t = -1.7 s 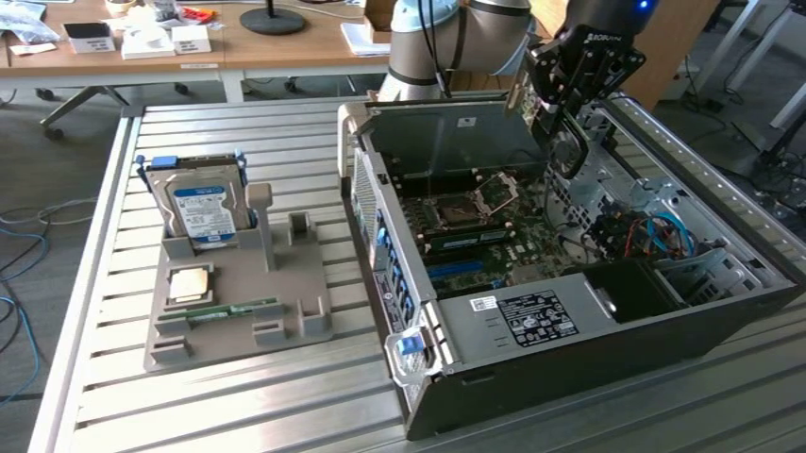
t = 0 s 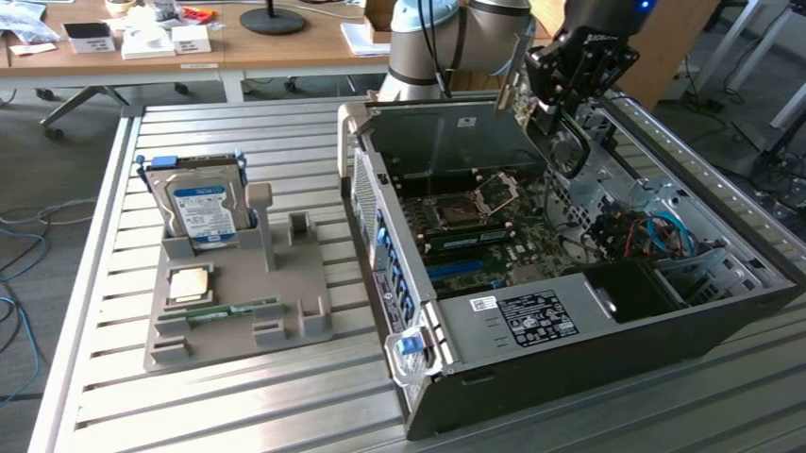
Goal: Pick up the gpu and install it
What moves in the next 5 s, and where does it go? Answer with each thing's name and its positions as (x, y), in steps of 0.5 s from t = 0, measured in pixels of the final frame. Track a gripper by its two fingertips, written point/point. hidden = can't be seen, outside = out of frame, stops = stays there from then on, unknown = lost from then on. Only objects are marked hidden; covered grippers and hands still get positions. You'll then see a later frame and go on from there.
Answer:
graphics card: (547, 123) (545, 123) (543, 123) (540, 123) (538, 123) (536, 123) (535, 124) stops

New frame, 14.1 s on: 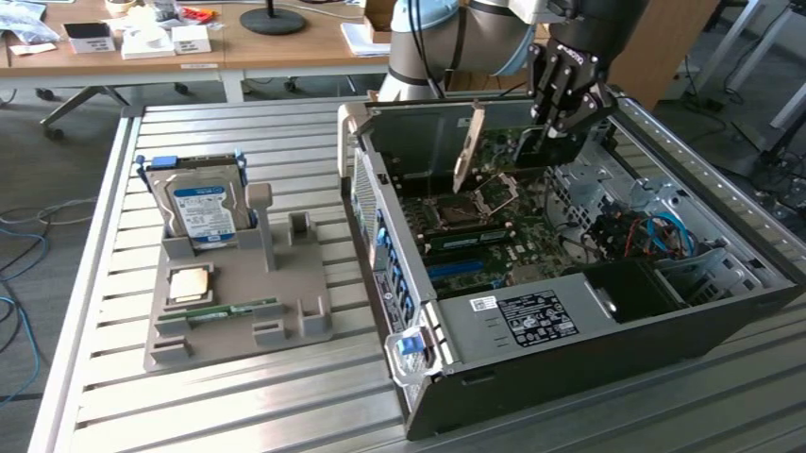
graphics card: (520, 148) (519, 150) (518, 152) (517, 154) (515, 158) (513, 161) (512, 165) (510, 169) (507, 174) stops
gripper: (535, 138)/(542, 147) (533, 142)/(540, 151) (533, 144)/(539, 153) (533, 145)/(539, 154) (532, 148)/(538, 157) (531, 152)/(537, 161) (528, 156)/(534, 165) (524, 160)/(530, 169) (522, 165)/(528, 175) stops

